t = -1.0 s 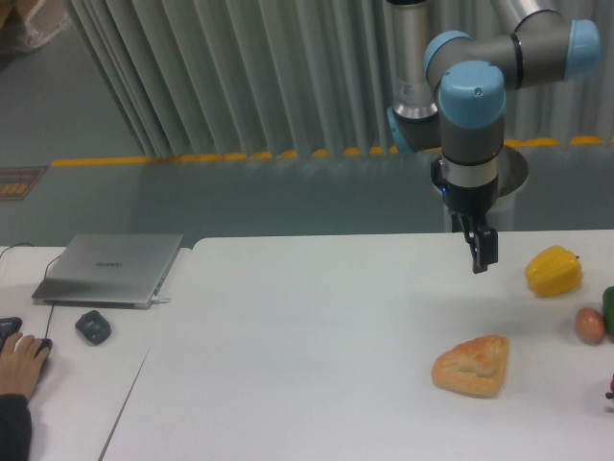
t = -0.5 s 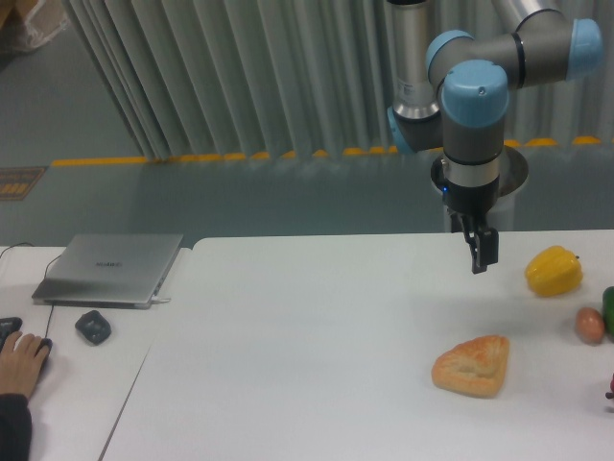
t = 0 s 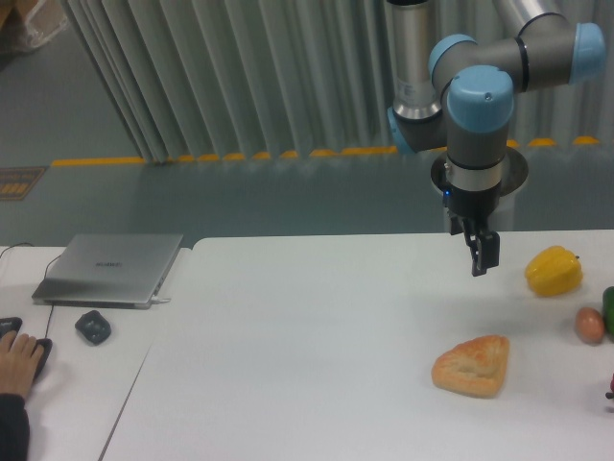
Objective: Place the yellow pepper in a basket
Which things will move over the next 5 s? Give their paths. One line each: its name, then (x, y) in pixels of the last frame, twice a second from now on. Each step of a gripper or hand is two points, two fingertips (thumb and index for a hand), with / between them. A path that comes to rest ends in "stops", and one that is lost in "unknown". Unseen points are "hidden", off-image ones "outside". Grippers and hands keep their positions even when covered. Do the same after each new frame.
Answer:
yellow bell pepper: (554, 271) (554, 271) (554, 271) (554, 271) (554, 271) (554, 271) (554, 271) (555, 268) (565, 269) (599, 282) hidden
human hand: (1, 347)/(13, 332) (0, 353)/(4, 340) (5, 357)/(16, 345) (6, 357)/(19, 345) (5, 357)/(18, 344) (5, 357)/(18, 344) (5, 354)/(17, 338) (3, 352)/(16, 336) (2, 350)/(17, 334) (5, 353)/(22, 333) (6, 353)/(24, 333)
gripper: (477, 273)/(456, 235) (488, 283)/(451, 253) (524, 272)/(487, 244) (533, 270)/(500, 240) (558, 266)/(524, 235) (574, 281)/(542, 248) (561, 281)/(532, 248) (557, 275)/(544, 260) (561, 268)/(551, 259) (603, 284)/(589, 274) outside

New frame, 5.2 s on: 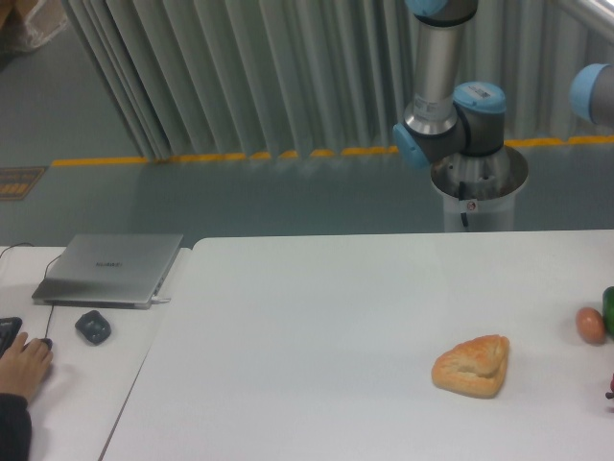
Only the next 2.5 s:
human hand: (6, 353)/(24, 333) (4, 352)/(22, 333) (3, 354)/(17, 338) (1, 357)/(10, 343) stops

